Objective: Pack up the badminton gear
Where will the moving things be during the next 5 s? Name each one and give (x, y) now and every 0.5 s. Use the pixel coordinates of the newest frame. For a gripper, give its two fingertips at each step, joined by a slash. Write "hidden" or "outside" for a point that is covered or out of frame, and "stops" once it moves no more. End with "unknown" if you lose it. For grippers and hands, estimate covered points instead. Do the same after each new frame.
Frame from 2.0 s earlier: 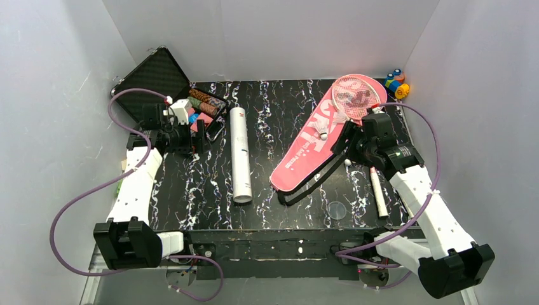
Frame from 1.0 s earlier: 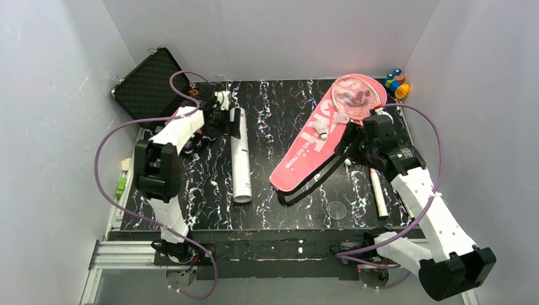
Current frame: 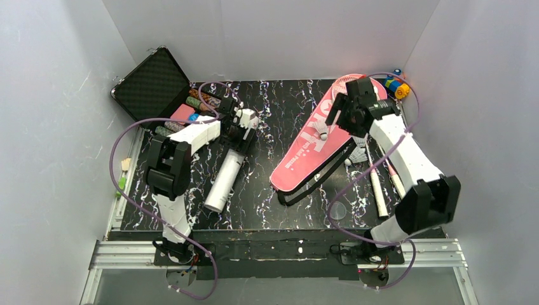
white shuttlecock tube: (232, 165) (219, 182) (216, 187) (217, 190) (217, 192) (217, 192) (219, 190) (227, 182) (231, 181) stops
white shuttlecock: (321, 130) (321, 130) (321, 130) (321, 130) (321, 130) (322, 130) (321, 133) (312, 143) (297, 142) (285, 148) (279, 154)
robot's left gripper: (234, 149)/(247, 155) (227, 169)/(235, 181) (227, 177)/(232, 193) (228, 175)/(229, 192) (227, 176)/(228, 193) (227, 175)/(228, 192) (228, 174)/(229, 190) (238, 169)/(243, 185) stops
robot's right gripper: (328, 123)/(349, 132) (323, 114)/(340, 123) (324, 120)/(337, 128) (324, 122)/(337, 130) (320, 104)/(334, 113) (324, 122)/(330, 125) (332, 130)/(332, 130) (321, 141)/(321, 141) (301, 142)/(301, 142) (288, 146)/(289, 147) (282, 157)/(290, 162)

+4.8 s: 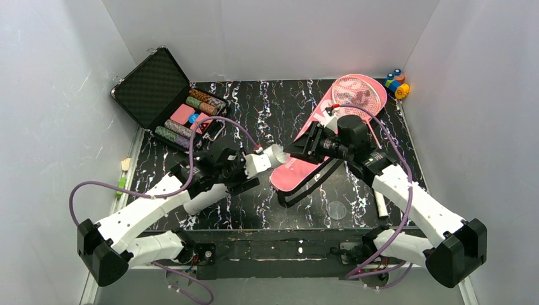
white shuttlecock tube: (233, 180) (233, 180) (230, 184) (228, 188) stops
white shuttlecock: hidden (343, 119) hidden (343, 119) (343, 119) (343, 119) (343, 119) (342, 119) hidden (319, 137) (291, 158)
robot's left gripper: (242, 169)/(247, 185) (242, 169)/(247, 185) (242, 170)/(247, 186) (238, 176)/(242, 192) stops
robot's right gripper: (284, 149)/(291, 154) (278, 160)/(287, 164) (274, 147)/(288, 153) (338, 101)/(353, 115) (344, 99)/(360, 109) (330, 111)/(346, 115) (337, 114)/(350, 116) (342, 117)/(346, 118) (341, 121)/(341, 121) (320, 146)/(320, 146) (296, 165)/(296, 165)

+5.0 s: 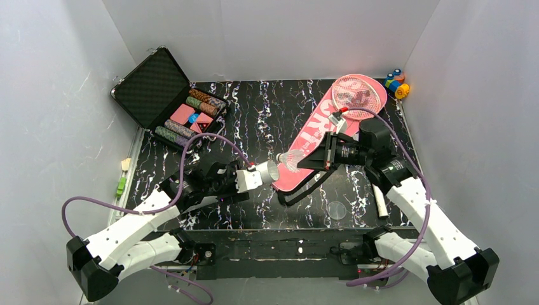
white shuttlecock: (290, 158) (285, 166) (281, 169) (278, 169) (274, 171) hidden hidden hidden hidden hidden hidden
robot's right gripper: (297, 165)/(297, 165) (289, 171)/(289, 171) (290, 175)/(290, 175) (284, 175)/(284, 175) (284, 171)/(289, 174) (278, 174)/(286, 177) (267, 179)/(278, 180) (281, 155)/(295, 159) (351, 122)/(365, 137) (362, 120)/(376, 133) (364, 129)/(373, 137)

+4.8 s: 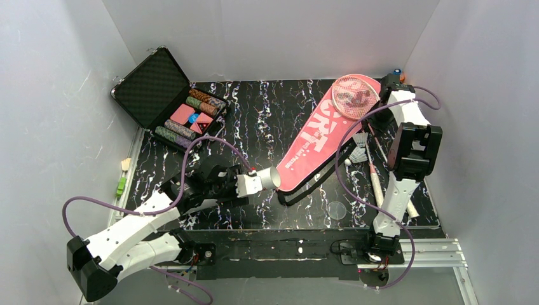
white shuttlecock: (360, 142) (345, 139) (330, 136) (309, 142) (286, 154) (280, 165) (276, 170) hidden hidden hidden hidden
robot's right gripper: (364, 129)/(373, 137) (367, 134)/(367, 134) (356, 118)/(356, 118) (315, 146)/(315, 146) (295, 148)/(295, 148) (290, 160)/(290, 160) (284, 169)/(286, 172) (278, 170)/(284, 175) (265, 176)/(276, 182) (305, 128)/(317, 142) (350, 125)/(363, 141)

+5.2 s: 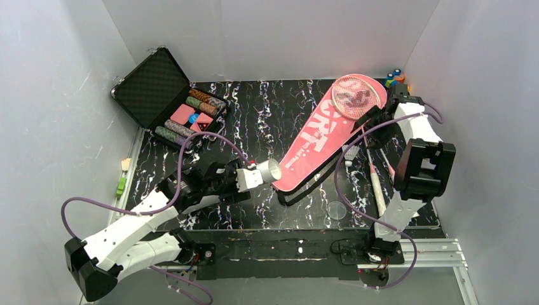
white shuttlecock: (349, 154) (349, 154) (348, 153) (329, 148) (307, 150) (286, 155) (284, 155) (277, 165) (277, 169) (276, 171) hidden
robot's right gripper: (352, 132)/(365, 147) (353, 136)/(363, 149) (355, 152)/(356, 154) (348, 139)/(348, 139) (302, 149)/(302, 149) (292, 148)/(292, 148) (291, 150)/(291, 150) (279, 161)/(279, 161) (278, 163)/(288, 168) (277, 168)/(288, 172) (271, 175)/(283, 178)

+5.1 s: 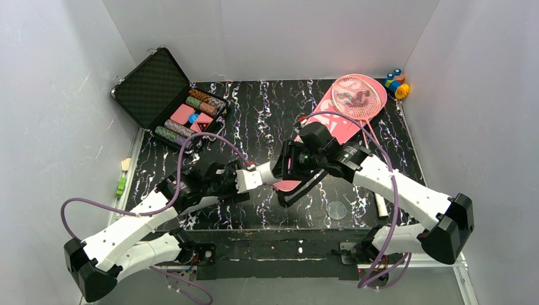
clear round tube lid: (337, 210) (337, 210) (337, 210) (337, 210) (337, 210) (339, 210) (341, 211) (340, 211) (324, 194) (297, 172) (278, 168)
robot's right gripper: (270, 175)/(282, 178) (264, 174)/(282, 178) (293, 158)/(309, 164) (324, 206)/(337, 211) (322, 212)/(332, 216) (323, 209)/(332, 212) (326, 205)/(336, 208) (327, 208)/(336, 210) (329, 208)/(329, 208) (315, 179)/(315, 179) (287, 168)/(287, 168)

